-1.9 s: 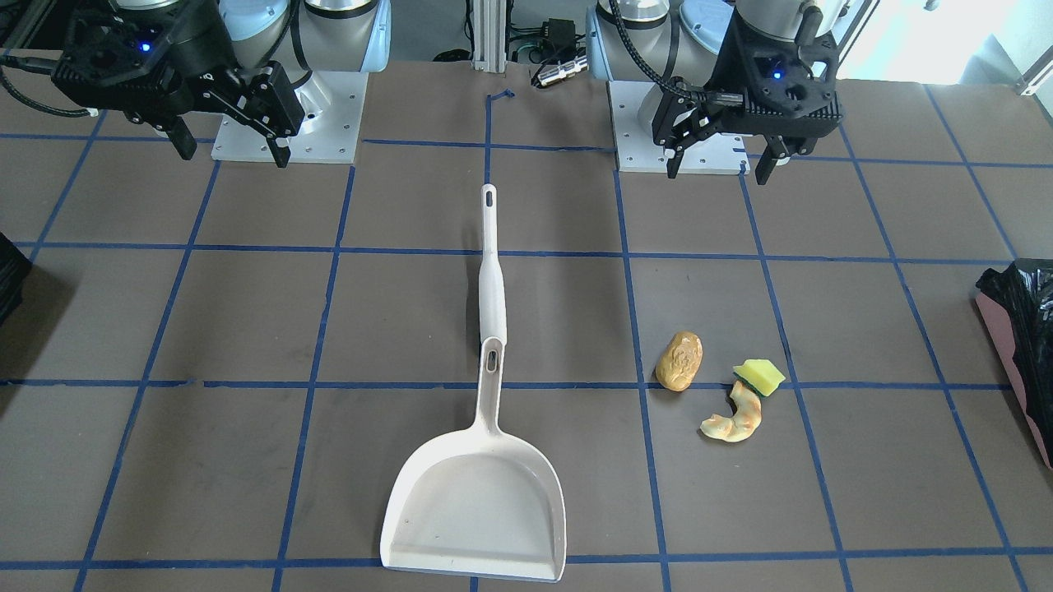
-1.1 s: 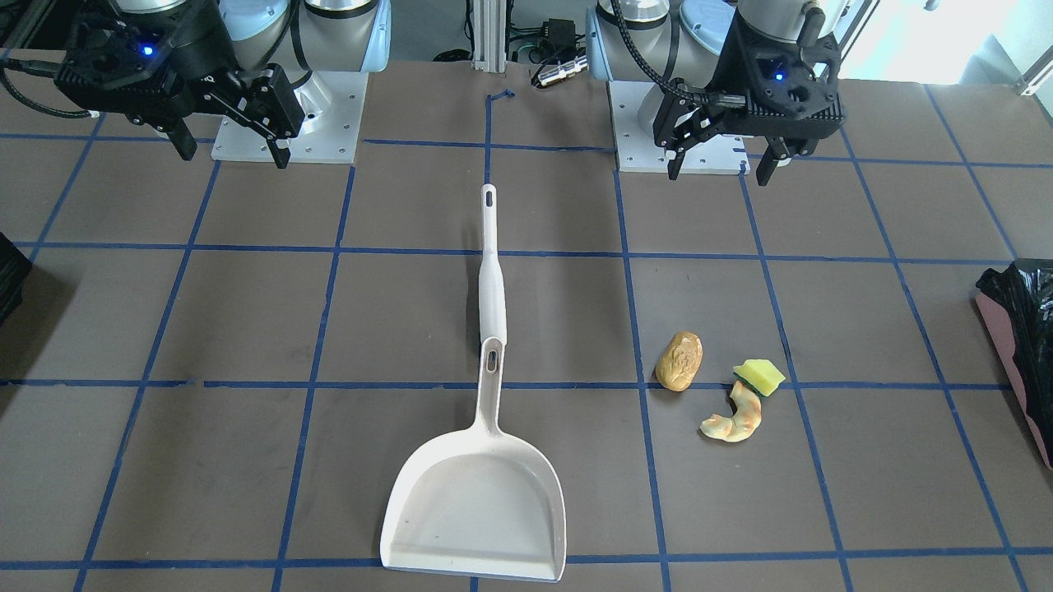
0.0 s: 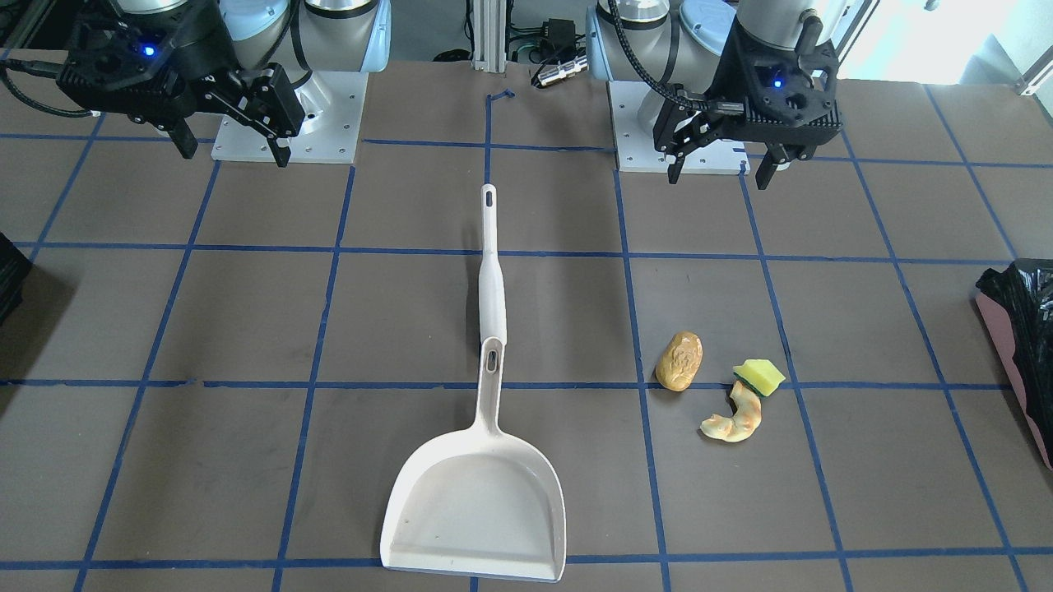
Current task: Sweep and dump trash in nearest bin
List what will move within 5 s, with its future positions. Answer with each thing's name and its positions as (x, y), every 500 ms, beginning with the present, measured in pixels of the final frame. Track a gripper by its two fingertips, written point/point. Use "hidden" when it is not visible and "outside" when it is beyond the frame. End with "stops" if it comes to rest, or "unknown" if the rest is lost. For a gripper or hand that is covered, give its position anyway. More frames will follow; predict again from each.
white dustpan: (476, 493) (476, 493) (476, 493) (476, 493) (476, 493) (476, 493) (476, 493) (473, 493) (466, 492) (459, 492) (512, 482)
robot's left gripper: (754, 185)/(674, 180) (754, 190)/(674, 184) (745, 219)/(667, 215) (706, 290)/(631, 286) (630, 343)/(554, 337) (564, 388)/(493, 381) (533, 395)/(468, 388) (512, 391)/(456, 384) (498, 373)/(462, 368) (494, 372)/(472, 367) (554, 366)/(531, 360)
robot's right gripper: (281, 161)/(195, 152) (280, 161)/(193, 152) (277, 157)/(189, 148) (283, 166)/(196, 157) (316, 173)/(233, 167) (382, 173)/(309, 170) (450, 192)/(391, 189) (496, 218)/(445, 217) (504, 222)/(459, 222) (490, 225)/(472, 224) (489, 224)/(474, 223)

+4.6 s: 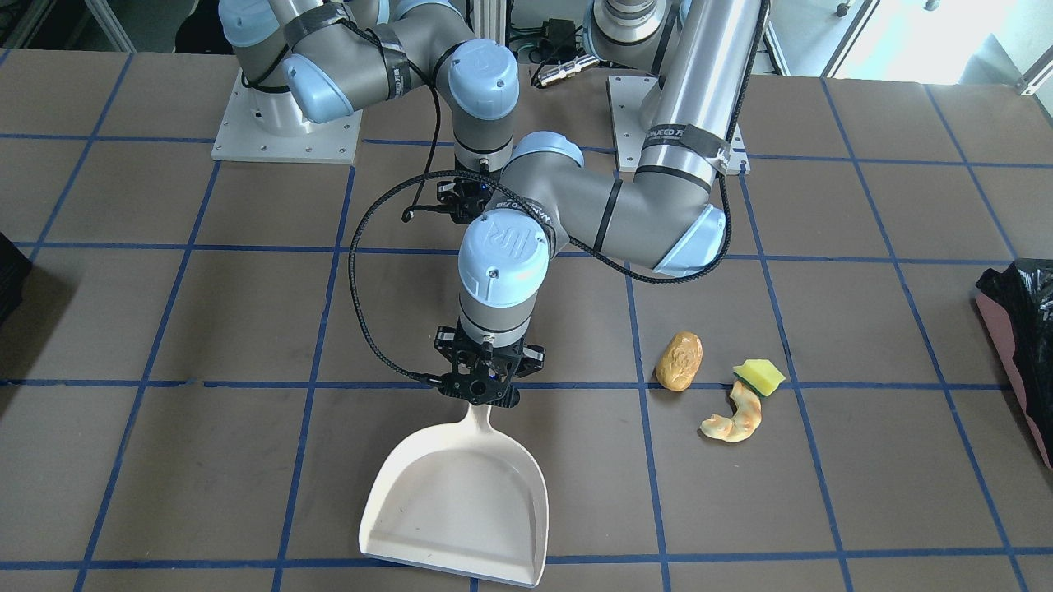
white dustpan: (457, 492) (523, 481) (591, 468) (703, 430) (798, 402) (885, 380) (896, 380) (880, 389) (867, 394) (857, 397) (847, 400)
white hand brush: hidden hidden (463, 280) (466, 283) (502, 291) (554, 301) (589, 313) (619, 326) (653, 340) (690, 354) (727, 368)
brown potato: (678, 360) (678, 360) (678, 360) hidden hidden (678, 360) (678, 360) (678, 360) (693, 363) (724, 368) (754, 373)
curved croissant piece: (735, 418) (735, 418) (735, 418) hidden hidden (735, 418) (735, 418) (735, 418) (741, 419) (753, 421) (765, 423)
yellow-green sponge piece: (758, 377) (758, 377) (758, 377) hidden hidden (758, 377) (758, 377) (758, 377) (765, 379) (777, 385) (790, 390)
robot's left gripper: (497, 372)/(475, 368) (568, 363)/(545, 357) (659, 350)/(636, 338) (792, 336)/(770, 318) (918, 319)/(899, 298) (1018, 327)/(1003, 305) (1034, 368)/(1023, 346) (1006, 385)/(998, 364) (985, 395)/(977, 374) (973, 395)/(964, 375) (956, 392)/(948, 372)
robot's right gripper: (489, 225)/(473, 224) (490, 224)/(475, 223) (496, 225)/(482, 220) (509, 233)/(496, 224) (557, 239)/(544, 230) (609, 252)/(596, 242) (637, 258)/(623, 249) (660, 270)/(646, 261) (683, 285)/(669, 277) (711, 289)/(695, 286) (726, 295)/(710, 295)

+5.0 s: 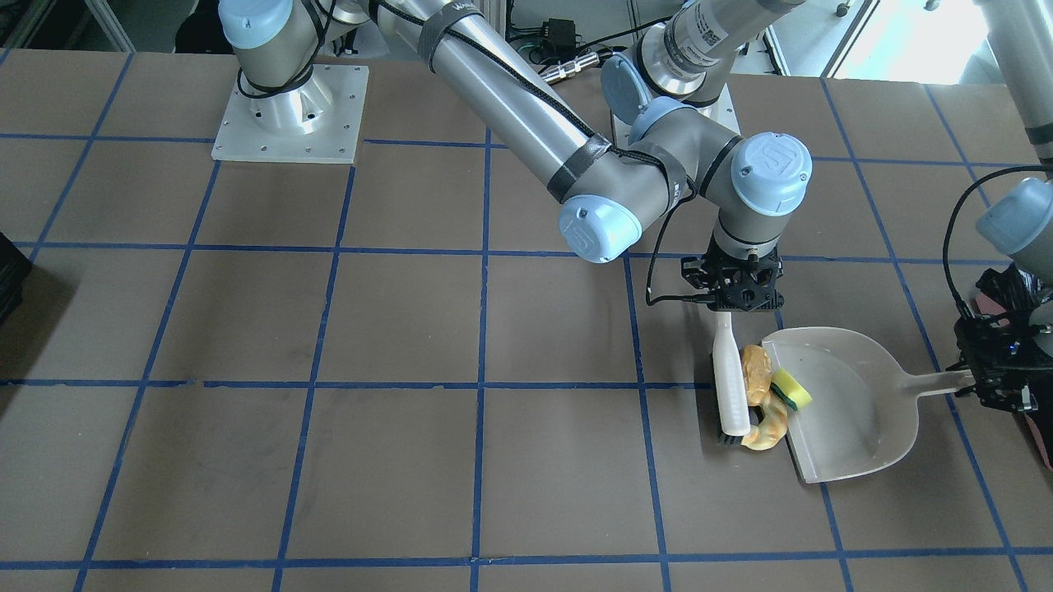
white dustpan: (847, 400) (846, 401) (845, 402) (844, 403) (844, 403) (844, 403) (846, 403) (855, 405) (872, 399) (915, 368) (966, 327)
white hand brush: (727, 368) (756, 360) (785, 351) (815, 343) (757, 356) (768, 371) (783, 382) (750, 375) (700, 362) (589, 326) (507, 306)
brown potato: (754, 373) (785, 373) (817, 372) (849, 372) (849, 372) (849, 372) (850, 372) (859, 372) (874, 365) (914, 334) (968, 296)
curved croissant piece: (765, 423) (774, 419) (782, 415) (791, 411) (793, 411) (812, 424) (833, 436) (844, 436) (863, 429) (908, 401) (963, 362)
yellow-green sponge piece: (790, 390) (809, 399) (829, 408) (848, 417) (849, 418) (853, 419) (860, 421) (875, 423) (897, 418) (942, 389) (999, 350)
robot's left gripper: (956, 392)/(948, 372) (951, 391)/(942, 371) (953, 391)/(944, 371) (953, 392)/(945, 371) (954, 392)/(945, 372) (954, 392)/(945, 372) (955, 392)/(946, 372) (957, 392)/(947, 372) (984, 386)/(973, 366) (1027, 356)/(1014, 335) outside
robot's right gripper: (726, 295)/(710, 295) (750, 293)/(734, 296) (779, 282)/(763, 286) (808, 266)/(789, 268) (772, 282)/(754, 280) (769, 308)/(752, 305) (781, 307)/(764, 309) (761, 298)/(744, 300) (701, 281)/(684, 281) (599, 252)/(582, 252) (523, 232)/(507, 230)

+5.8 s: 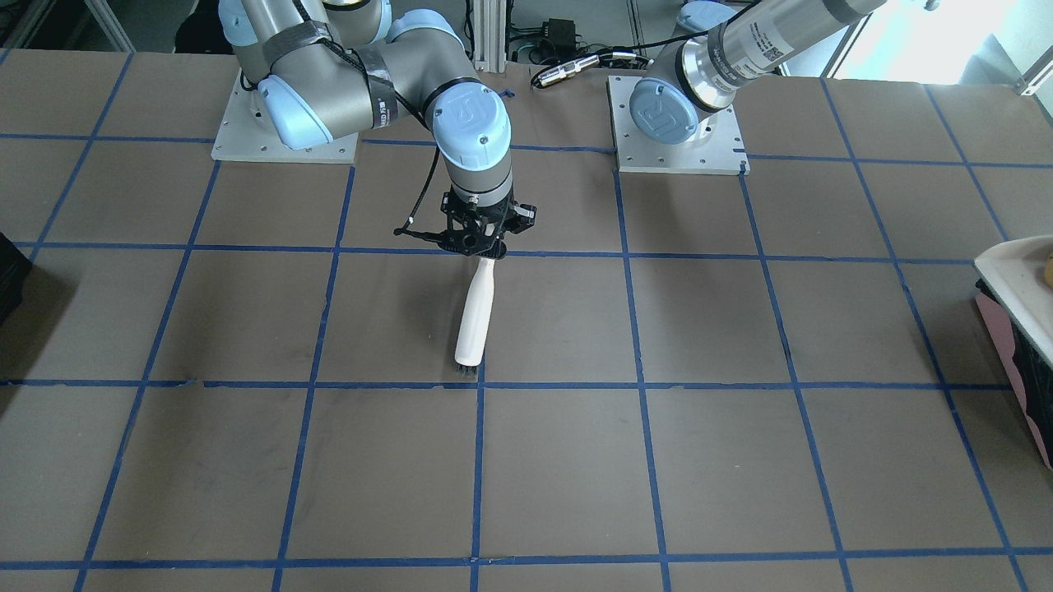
white dustpan: (1050, 303) hidden hidden hidden hidden hidden hidden hidden hidden hidden (864, 478)
robot's left gripper: outside outside outside outside outside outside outside outside outside outside (904, 318)/(872, 306)
robot's right gripper: (500, 234)/(485, 231) (499, 235)/(483, 233) (495, 239)/(479, 236) (502, 245)/(466, 238) (520, 246)/(473, 239) (522, 183)/(467, 176) (394, 142)/(340, 140) (311, 136)/(267, 136) (294, 163)/(218, 160) (273, 176)/(179, 171) (280, 173)/(187, 169)

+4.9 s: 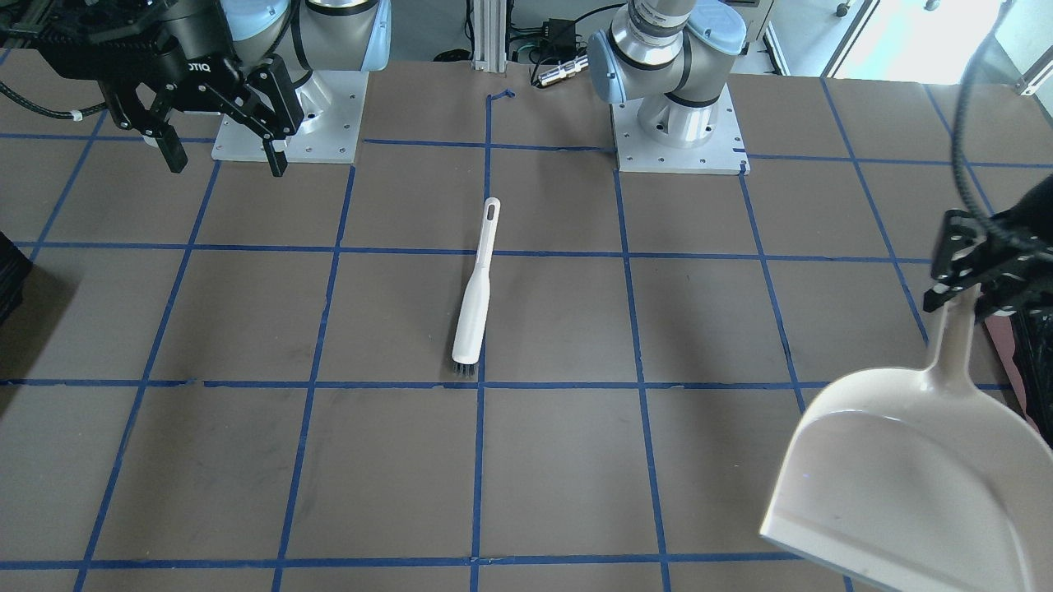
white dustpan: (921, 470) (719, 461) (562, 460) (495, 509) (485, 504) (477, 495) (470, 489) (469, 495) stops
robot's left gripper: (968, 318)/(935, 305) (741, 308)/(712, 299) (594, 303)/(566, 297) (532, 368)/(507, 362) (520, 381)/(495, 378) (501, 371)/(477, 368) (496, 365)/(472, 362) (495, 370)/(471, 367) (492, 380)/(469, 378) (505, 381)/(456, 377) (525, 362)/(456, 359)

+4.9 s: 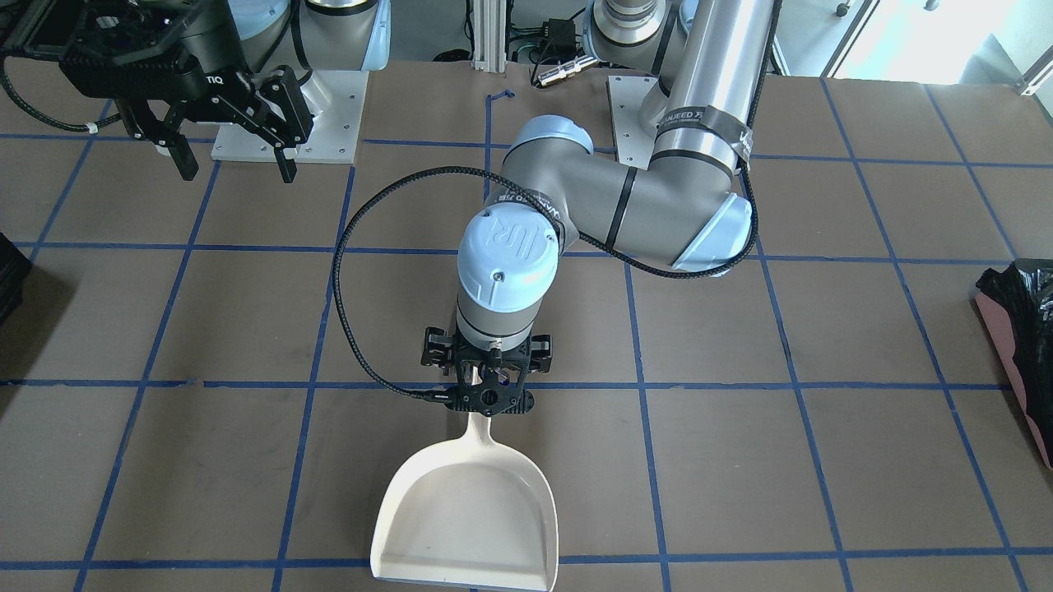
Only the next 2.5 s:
robot's left gripper: (516, 370)/(450, 366) (575, 339)/(502, 339) (662, 285)/(585, 287) (711, 214)/(630, 213) (720, 192)/(638, 184) (723, 193)/(643, 188)

